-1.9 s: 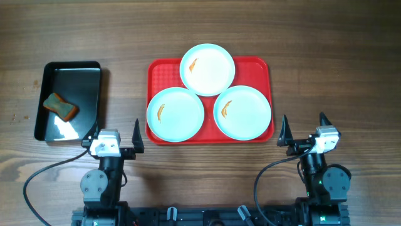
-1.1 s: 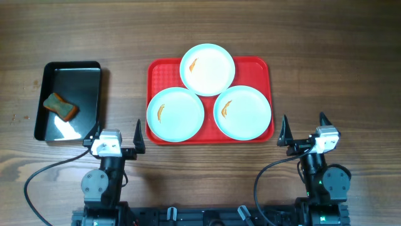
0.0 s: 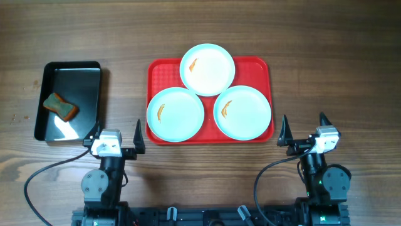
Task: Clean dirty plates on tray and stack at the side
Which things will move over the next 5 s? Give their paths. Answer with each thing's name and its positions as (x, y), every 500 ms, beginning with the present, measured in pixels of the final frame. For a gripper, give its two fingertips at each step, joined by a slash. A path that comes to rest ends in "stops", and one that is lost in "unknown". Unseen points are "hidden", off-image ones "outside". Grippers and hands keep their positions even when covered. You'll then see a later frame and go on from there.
robot's left gripper: (102, 119)/(137, 121) (102, 119)/(137, 121) (102, 119)/(137, 121) (136, 115)/(167, 141) (95, 71)/(129, 64) (64, 104)/(74, 91) (57, 120)/(70, 102) (70, 115)/(73, 111) (70, 110)/(70, 110) (70, 110)/(70, 110) (59, 111)/(70, 99)

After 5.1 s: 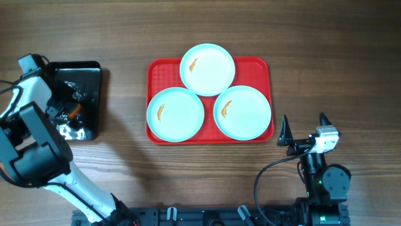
orange and green sponge: (66, 105) (67, 106) (68, 106) (68, 106) (69, 108) (68, 109) (69, 107) (67, 77) (63, 70) (69, 79) (52, 62)
robot's left gripper: (65, 105)/(65, 105) (55, 116)/(74, 95) (59, 107)/(66, 99) (55, 118)/(74, 98) (62, 124)/(80, 104) (75, 116)/(76, 115) (71, 111)/(71, 111) (62, 68)/(62, 68) (61, 66)/(61, 66) (73, 75)/(73, 75) (78, 93)/(78, 93)

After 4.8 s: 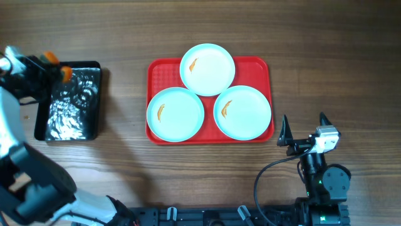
orange and green sponge: (56, 67) (46, 56) (46, 50) (47, 52) (50, 57) (59, 72) (89, 86) (145, 97) (174, 112) stops
robot's left gripper: (62, 69)/(62, 69) (54, 58)/(54, 57) (68, 63)/(68, 62) (72, 96)/(72, 95) (73, 94)/(73, 94) (66, 78)/(66, 78) (55, 50)/(55, 50) (170, 103)/(170, 103) (168, 118)/(185, 113) (129, 104)/(155, 89) (121, 111)/(148, 95)
robot's right gripper: (285, 115)/(320, 113) (285, 115)/(320, 113) (285, 115)/(320, 113) (285, 115)/(320, 113) (285, 115)/(320, 113) (285, 115)/(320, 113) (285, 115)/(320, 113) (281, 115)/(306, 111) (267, 106)/(295, 96) (230, 83)/(248, 76) (194, 98)/(212, 94)

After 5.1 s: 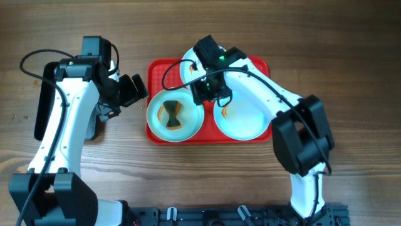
orange and green sponge: (172, 115) (172, 115) (174, 115) (175, 115) (175, 114) (178, 109) (160, 114) (171, 113) (157, 106) (145, 101) (141, 98)
light blue plate: (175, 114) (175, 114) (177, 114) (177, 114) (177, 114) (177, 114) (175, 114) (175, 114) (175, 114) (176, 103) (178, 84)
robot's left gripper: (120, 111)/(147, 95) (121, 110)/(145, 96) (133, 112)/(154, 101) (163, 115)/(177, 110) (173, 117)/(178, 115) (180, 110)/(180, 110) (154, 118)/(154, 118) (175, 107)/(175, 107) (147, 119)/(147, 119) (136, 95)/(136, 95) (137, 96)/(137, 96)
robot's right gripper: (195, 100)/(211, 96) (201, 107)/(209, 104) (202, 105)/(203, 105) (202, 105)/(202, 105) (202, 105)/(202, 105) (202, 105)/(202, 105) (201, 106)/(201, 106) (200, 106)/(200, 105) (199, 106)/(199, 106) (217, 69)/(218, 69) (212, 60)/(212, 60)

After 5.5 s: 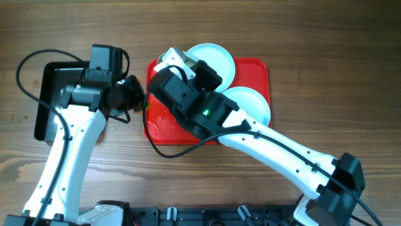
orange and green sponge: (137, 96) (138, 98) (140, 99) (143, 99) (160, 101) (177, 102) (180, 102) (163, 99) (174, 102) (149, 106) (150, 103)
light blue plate: (180, 65) (237, 68) (293, 71) (301, 71) stops
light blue plate: (207, 70) (207, 70) (207, 70) (205, 72) (196, 84) (186, 97) (180, 105) (178, 105) (177, 106) (177, 105) (199, 75)
robot's left gripper: (137, 96)/(137, 96) (137, 96)/(137, 96) (138, 98)/(138, 98) (138, 97)/(138, 97) (138, 95)/(138, 95) (160, 96)/(160, 96) (192, 106)/(192, 106) (152, 104)/(152, 104) (182, 100)/(182, 100) (141, 110)/(141, 110) (155, 100)/(155, 100)
robot's right gripper: (203, 62)/(203, 62) (299, 58)/(299, 58) (319, 81)/(324, 85) (226, 49)/(250, 50) (215, 78)/(215, 78) (205, 96)/(205, 96) (205, 96)/(205, 96) (202, 97)/(202, 97) (203, 97)/(203, 97) (198, 98)/(198, 98) (236, 44)/(236, 44)

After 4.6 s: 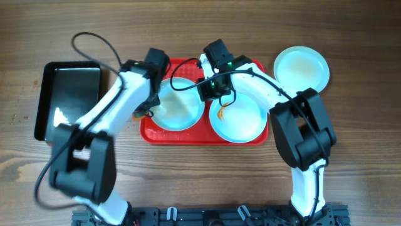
orange and green sponge: (142, 107) (152, 102) (157, 100) (157, 99) (158, 98) (158, 97) (159, 96) (160, 95) (160, 94) hidden hidden
light blue plate: (177, 104) (205, 67) (245, 52) (277, 58) (298, 67) (302, 69) stops
light blue plate: (238, 116) (238, 116) (238, 116) (238, 116) (238, 116) (227, 109) (212, 101) (203, 98) (198, 99) (190, 100) (181, 102)
robot's left gripper: (136, 107)/(136, 107) (156, 100)/(156, 100) (156, 99)/(156, 99) (157, 97)/(157, 97) (157, 97)/(157, 97) (157, 97)/(157, 97) (157, 96)/(157, 96) (158, 95)/(158, 95) (158, 95)/(158, 95) (177, 100)/(177, 100) (174, 109)/(174, 109)
robot's right gripper: (202, 95)/(202, 95) (235, 40)/(235, 40) (240, 42)/(240, 42) (339, 63)/(341, 64) (259, 111)/(276, 117) (253, 129)/(265, 134) (237, 111)/(242, 113) (229, 89)/(242, 91) (228, 101)/(228, 101) (212, 97)/(212, 97) (211, 98)/(211, 98)

